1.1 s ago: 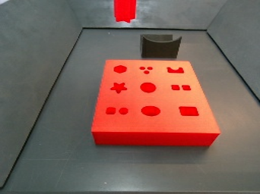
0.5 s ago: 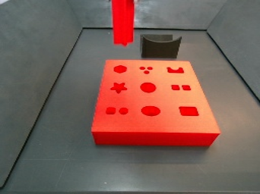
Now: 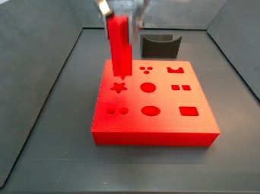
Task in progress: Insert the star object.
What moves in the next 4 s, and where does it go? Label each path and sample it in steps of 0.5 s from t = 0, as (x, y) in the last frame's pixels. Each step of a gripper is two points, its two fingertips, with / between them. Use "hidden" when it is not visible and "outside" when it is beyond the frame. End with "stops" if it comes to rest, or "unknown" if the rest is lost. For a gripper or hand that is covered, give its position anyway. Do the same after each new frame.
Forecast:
red star peg: (121, 47) (120, 60) (119, 63) (118, 66) (119, 67) (121, 68) (122, 68) (122, 69) (121, 72)
gripper: (131, 42)/(112, 39) (132, 53)/(116, 48) (129, 61)/(114, 55) (126, 65)/(113, 58) (128, 66)/(113, 59) (130, 66)/(114, 60) (132, 65)/(115, 60) (128, 66)/(112, 61) (131, 69)/(115, 64)

